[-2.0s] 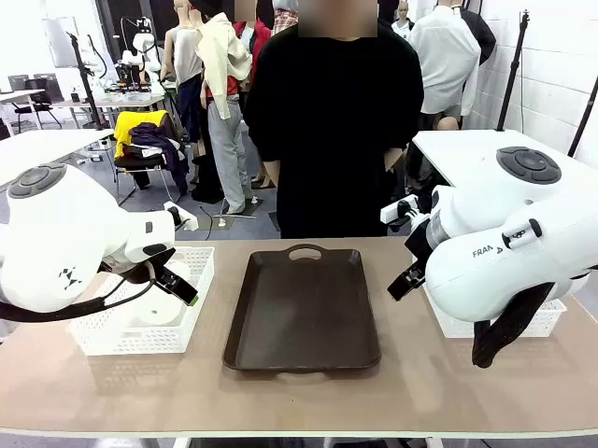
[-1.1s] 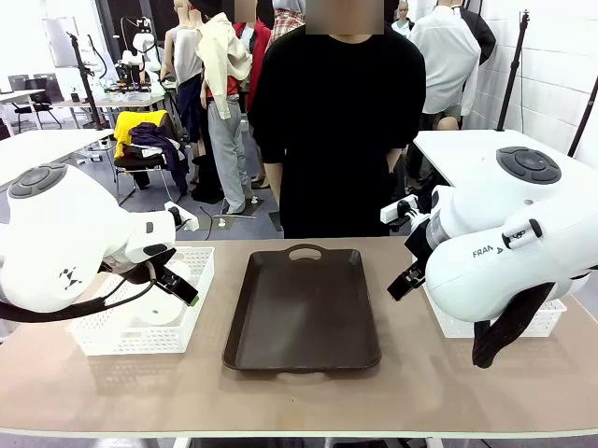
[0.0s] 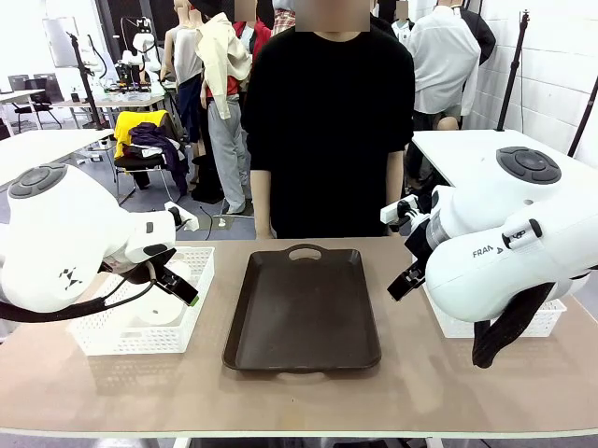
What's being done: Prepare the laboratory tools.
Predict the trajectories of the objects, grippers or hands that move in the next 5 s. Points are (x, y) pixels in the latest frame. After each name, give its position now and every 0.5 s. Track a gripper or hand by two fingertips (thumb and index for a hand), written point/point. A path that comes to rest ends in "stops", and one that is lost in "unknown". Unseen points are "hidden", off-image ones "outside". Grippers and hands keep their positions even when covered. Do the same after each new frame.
hand on the left: (273, 245)/(266, 256) (264, 245)/(257, 257) (259, 247)/(252, 259) (261, 247)/(254, 259) (269, 246)/(263, 258) (276, 245)/(270, 258) (280, 245)/(274, 258) (283, 245)/(277, 258) stops
hand on the right: (384, 233)/(389, 244) (381, 235)/(388, 245) (378, 238)/(385, 247) (375, 240)/(380, 250) (385, 238)/(390, 248) (391, 238)/(397, 248) (397, 237)/(402, 248) (398, 237)/(404, 247) (399, 237)/(404, 248) (400, 238)/(406, 248) (408, 232)/(415, 242)
robot's left gripper: (194, 302)/(165, 283) (194, 302)/(165, 283) (196, 285)/(167, 267) (192, 255)/(166, 244) (157, 231)/(137, 230) (153, 232)/(135, 233) (145, 226)/(132, 232) (98, 199)/(109, 226) (99, 205)/(112, 244) (102, 200)/(116, 240) (104, 204)/(116, 244)
robot's right gripper: (425, 275)/(394, 297) (425, 275)/(394, 297) (419, 255)/(388, 276) (428, 202)/(402, 216) (440, 197)/(426, 204) (443, 193)/(433, 199) (451, 188)/(447, 192) (496, 161)/(511, 135) (499, 204)/(505, 170) (501, 231)/(500, 199) (502, 230)/(502, 198)

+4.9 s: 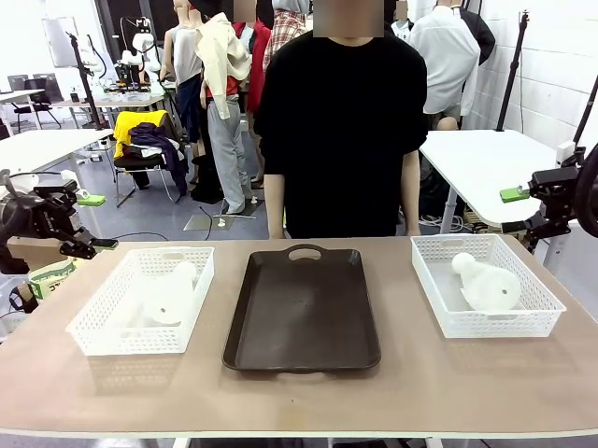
hand on the right: (406, 237)/(412, 247) (417, 214)/(427, 219) (441, 208)/(459, 230) (440, 209)/(461, 236) (437, 204)/(456, 231) (433, 202)/(452, 229) (431, 202)/(448, 232) (428, 202)/(445, 231) (426, 202)/(442, 228) (423, 203)/(439, 226) (414, 217)/(426, 234)
robot's right gripper: (503, 230)/(502, 198) (502, 229)/(502, 197) (502, 229)/(502, 197) (502, 229)/(502, 197) (503, 229)/(502, 197) (525, 199)/(503, 180) (509, 223)/(470, 225) (495, 240)/(458, 245) (490, 253)/(453, 256) (488, 259)/(452, 261) (488, 266)/(452, 268)

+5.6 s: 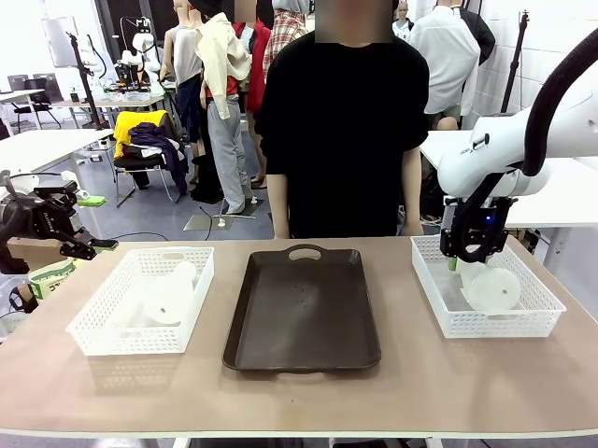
translucent white conical flask: (487, 284) (489, 284) (490, 284) (490, 284) (490, 284) (490, 284) (490, 266) (490, 246) (492, 245) (489, 244) (486, 243)
hand on the left: (291, 245)/(285, 258) (289, 245)/(283, 258) (287, 245)/(282, 258) (287, 245)/(281, 258) (286, 245)/(280, 258) (287, 244)/(281, 256) (292, 236)/(285, 248) (302, 220)/(294, 230) (309, 207)/(297, 217) (308, 213)/(294, 227) (307, 218)/(290, 236)
robot's right gripper: (483, 269)/(454, 270) (478, 272)/(459, 273) (479, 272)/(459, 273) (479, 272)/(459, 273) (479, 272)/(459, 273) (479, 272)/(459, 273) (481, 252)/(461, 253) (480, 228)/(457, 228) stops

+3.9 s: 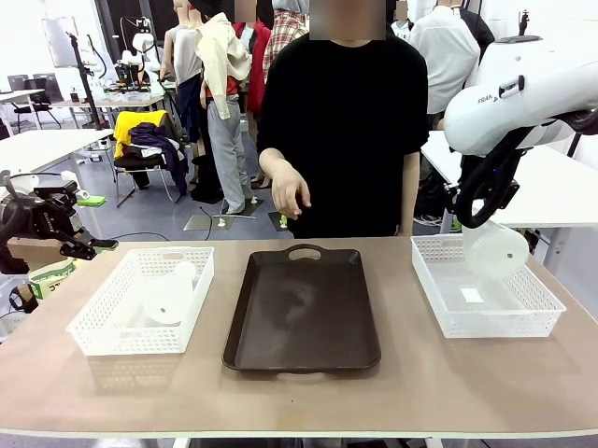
translucent white conical flask: (492, 245) (489, 245) (486, 244) (483, 243) (428, 257) (373, 271) (329, 282) stops
hand on the left: (309, 206)/(298, 216) (308, 212)/(294, 225) (307, 217)/(291, 234) (306, 222)/(287, 244) (283, 210)/(265, 213) (261, 199)/(243, 182) (244, 188)/(225, 155) (248, 179)/(226, 143) (252, 171)/(226, 130) (257, 176)/(230, 131) (256, 188)/(234, 134)
robot's right gripper: (483, 226)/(460, 227) (482, 226)/(460, 227) (482, 226)/(460, 227) (470, 222)/(447, 224) (418, 211)/(396, 214) (353, 237)/(333, 241) (315, 267)/(295, 272) stops

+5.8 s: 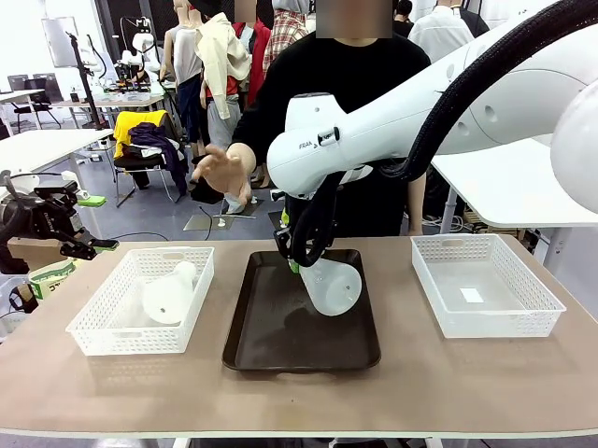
translucent white conical flask: (327, 281) (327, 281) (327, 281) (327, 281) (327, 281) (329, 277) (335, 263) (335, 255) (327, 245) (318, 234) (305, 239)
hand on the left: (245, 203)/(211, 149) (252, 201)/(198, 209) (252, 218)/(227, 236) (239, 222)/(189, 220) (246, 211)/(207, 224) (267, 216)/(254, 228) (272, 232)/(265, 239) (274, 238)/(266, 246) (267, 239)/(260, 248) (261, 241)/(254, 249) (261, 238)/(256, 246)
hand on the right: (406, 238)/(412, 248) (405, 238)/(410, 248) (405, 238)/(410, 248) (403, 238)/(408, 248) (400, 238)/(406, 248) (395, 238)/(401, 248) (387, 236)/(392, 246) (382, 235)/(388, 245) outside outside outside
robot's right gripper: (315, 266)/(296, 271) (315, 266)/(296, 271) (315, 266)/(296, 271) (315, 266)/(296, 271) (315, 266)/(296, 271) (315, 263)/(296, 268) (318, 244)/(302, 249) (312, 235)/(303, 241) (288, 208)/(284, 218) (296, 204)/(291, 212) (289, 206)/(286, 215)

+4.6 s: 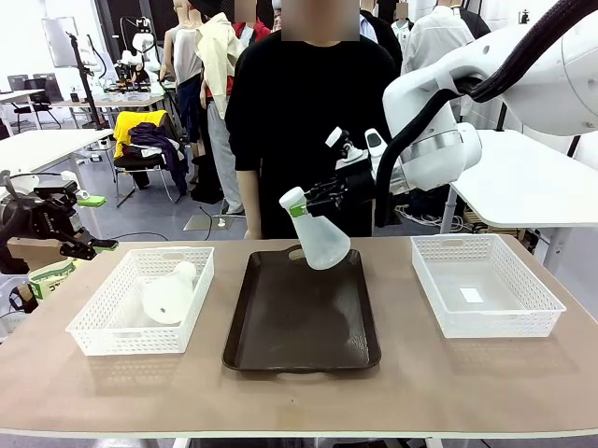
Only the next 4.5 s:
translucent white conical flask: (317, 232) (302, 241) (292, 246) (288, 247) (290, 251) (293, 255) stops
robot's right gripper: (295, 204)/(291, 212) (284, 210)/(282, 219) (267, 216)/(270, 228) (272, 215)/(273, 225) (277, 220)/(277, 230) (279, 226)/(279, 235) (283, 223)/(282, 237) (288, 224)/(284, 237) stops

